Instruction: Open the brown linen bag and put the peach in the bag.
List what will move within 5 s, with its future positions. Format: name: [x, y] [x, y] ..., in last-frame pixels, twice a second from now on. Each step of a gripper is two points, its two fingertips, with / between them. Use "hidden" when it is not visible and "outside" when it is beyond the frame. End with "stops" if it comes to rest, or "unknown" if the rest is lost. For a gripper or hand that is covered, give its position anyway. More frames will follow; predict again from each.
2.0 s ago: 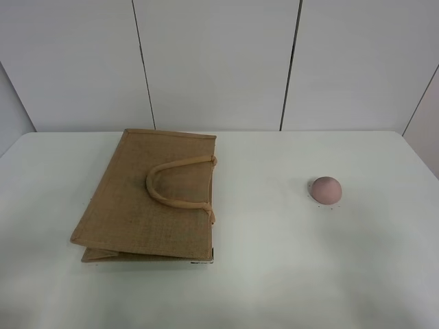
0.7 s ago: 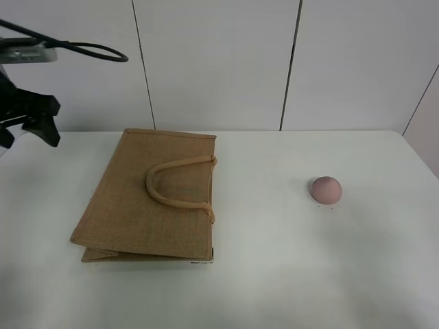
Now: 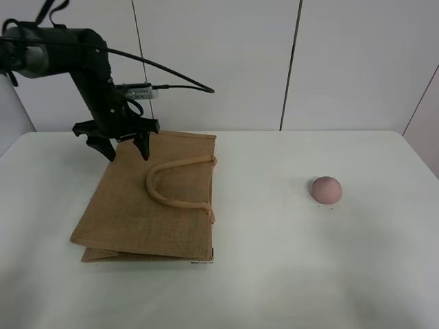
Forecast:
brown linen bag: [153, 197] [153, 197] [154, 199] [154, 199] [152, 196] [150, 188] [149, 183] stops
left gripper: [112, 161]/[147, 160] [132, 180]/[165, 179] [138, 192]/[167, 194] [149, 191]/[158, 193] [144, 148]/[151, 149] [124, 89]/[133, 92] [110, 64]/[119, 67] [105, 61]/[115, 63] [103, 57]/[112, 60] stops
right gripper: outside outside outside outside outside outside outside outside [386, 192]/[409, 186] [321, 178]/[363, 172] [309, 190]/[346, 185]

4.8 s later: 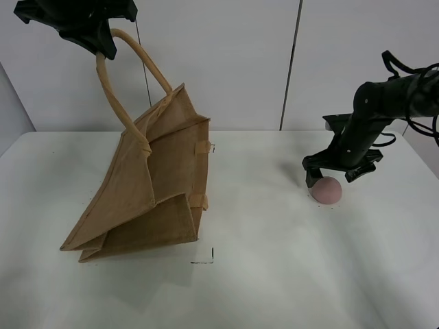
pink peach: [327, 190] [327, 190] [320, 150] [291, 108] [221, 99] [187, 135] [163, 157] [153, 175] [150, 182] stops
left gripper: [103, 57]/[112, 60] [103, 57]/[112, 60] [103, 56]/[112, 59] [101, 53]/[111, 56] [97, 48]/[108, 51] stops
right gripper: [309, 187]/[348, 182] [309, 194]/[342, 189] [310, 154]/[328, 145] [286, 113]/[293, 99] [216, 106]/[224, 89] [183, 141]/[190, 124] [159, 169]/[162, 151] [152, 178]/[148, 161] [161, 173]/[157, 153] [208, 158]/[225, 143] [269, 144]/[308, 138]

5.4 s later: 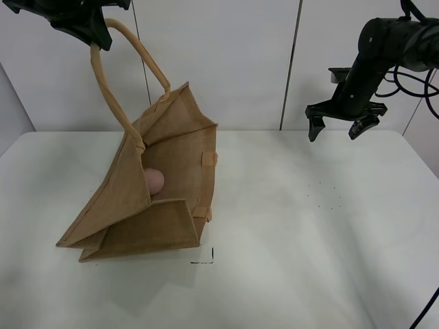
brown linen bag: [150, 184] [150, 184] [150, 184] [150, 184] [150, 184] [151, 185] [153, 191] [155, 198] stops
left gripper: [98, 48]/[108, 51] [98, 48]/[108, 51] [98, 48]/[108, 51] [98, 48]/[108, 51] [98, 48]/[108, 51] [99, 50]/[110, 53] [119, 79]/[129, 82] [145, 124]/[158, 126] [143, 142]/[171, 144] [103, 136]/[138, 136] [47, 139]/[86, 139]
right gripper: [311, 141]/[353, 139] [336, 161]/[383, 157] [394, 238]/[438, 232] [435, 282]/[438, 282] outside outside outside outside outside outside outside

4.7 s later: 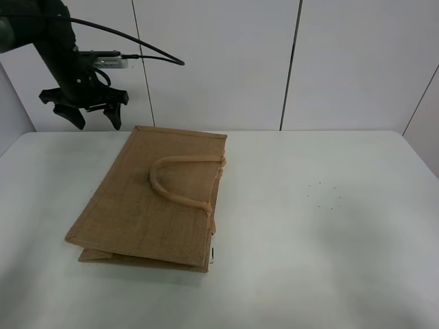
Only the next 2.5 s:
left gripper: [82, 130]/[118, 130] [28, 145]/[68, 144] [0, 153]/[43, 151] outside outside outside

